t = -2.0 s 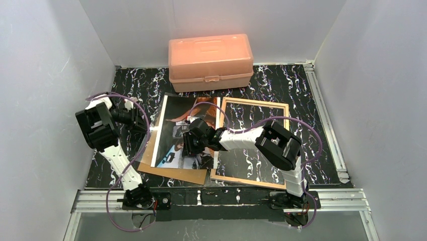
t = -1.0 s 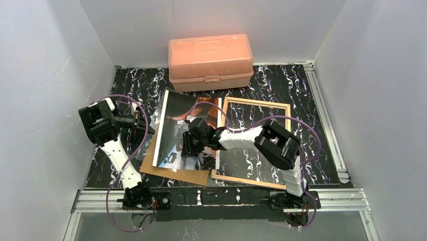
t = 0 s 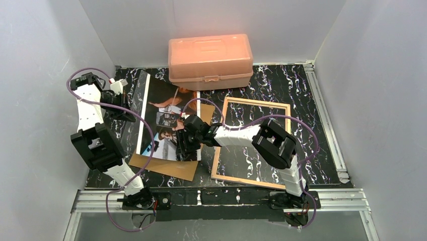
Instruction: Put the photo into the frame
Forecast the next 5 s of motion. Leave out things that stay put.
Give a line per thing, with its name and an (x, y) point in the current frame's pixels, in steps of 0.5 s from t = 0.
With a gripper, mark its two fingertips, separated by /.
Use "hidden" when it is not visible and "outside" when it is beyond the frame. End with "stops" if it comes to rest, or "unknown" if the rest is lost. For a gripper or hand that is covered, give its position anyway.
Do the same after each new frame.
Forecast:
clear plastic sheet: (159, 117) (153, 108) (146, 95) (151, 101) (153, 113) (161, 127) (167, 130) (164, 133) (162, 137) (164, 129) (176, 98)
robot's left gripper: (135, 120)/(135, 120) (123, 111)/(123, 111) (109, 85)/(110, 85) (129, 96)/(130, 96) (137, 102)/(138, 102) (148, 118)/(149, 119) (151, 125)/(151, 126) (153, 130)/(154, 131) (156, 131)/(156, 132) (143, 105)/(159, 130) (125, 81)/(150, 98)
robot's right gripper: (177, 153)/(186, 151) (178, 153)/(187, 151) (175, 152)/(187, 149) (182, 114)/(188, 114) (201, 95)/(208, 80) (182, 119)/(182, 93) (175, 139)/(173, 115) (174, 138)/(173, 120) (176, 132)/(176, 132) (181, 129)/(181, 129) (192, 105)/(192, 105)

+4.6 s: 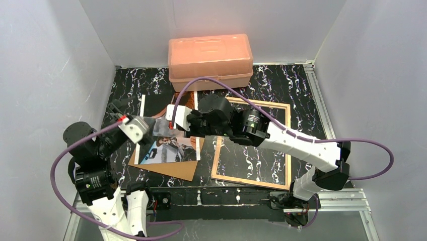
clear plastic sheet: (164, 127) (180, 88) (187, 69) (186, 69) (185, 69) (185, 68) (184, 67) (185, 66) (187, 66) (196, 81) (229, 110)
robot's left gripper: (135, 96)/(155, 118) (125, 82)/(150, 98) (143, 103)/(161, 112) (142, 98)/(149, 103) (142, 95)/(147, 100) (143, 97)/(145, 99) (145, 99)/(145, 99) (146, 99)/(146, 100) (146, 100)/(146, 100) (142, 97)/(150, 104) (161, 112)/(173, 118)
robot's right gripper: (182, 124)/(182, 124) (198, 95)/(198, 95) (207, 70)/(207, 70) (214, 72)/(214, 72) (209, 76)/(209, 76) (214, 76)/(214, 76) (214, 77)/(215, 74) (225, 77)/(223, 73) (224, 77)/(223, 76) (223, 80)/(223, 80) (250, 102)/(250, 102)

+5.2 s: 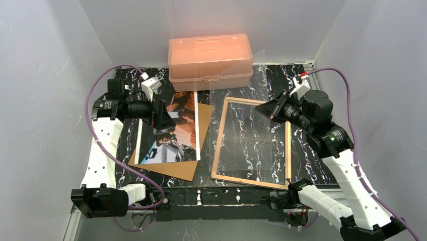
clear plastic sheet: (240, 120) (249, 129) (247, 130) (246, 123) (248, 123) (249, 128) (248, 129) stops
robot's left gripper: (164, 116)/(176, 123) (175, 123)/(186, 134) (175, 127)/(186, 138) (173, 127)/(185, 139) (172, 128)/(184, 139) (172, 128)/(184, 140) (172, 129)/(183, 140) (171, 129)/(183, 141) (172, 136)/(184, 146) stops
robot's right gripper: (256, 107)/(256, 107) (263, 119)/(263, 119) (260, 117)/(260, 117) (259, 111)/(259, 111) (266, 111)/(266, 111) (266, 116)/(266, 116) stops

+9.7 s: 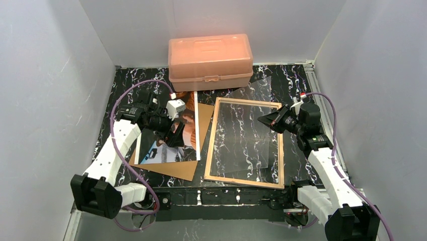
robot's left gripper: (173, 133)/(184, 144) (188, 139)/(197, 147) (202, 143)/(209, 147) (206, 144)/(211, 146) stops

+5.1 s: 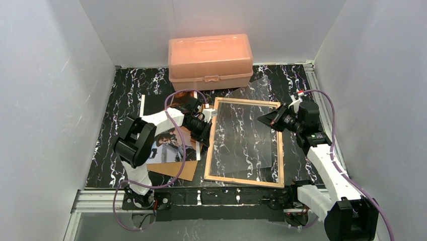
clear plastic sheet: (242, 128) (242, 128) (242, 128) (242, 129) (243, 131) (243, 134) (244, 138) stops
robot's right gripper: (258, 118)/(258, 118) (258, 118)/(258, 118) (258, 118)/(258, 118) (260, 120)/(260, 120) (261, 122)/(261, 122) (259, 127)/(262, 129) (255, 132)/(265, 137) (254, 134)/(267, 139) (254, 134)/(271, 138) (252, 137)/(269, 140) (251, 129)/(261, 132)

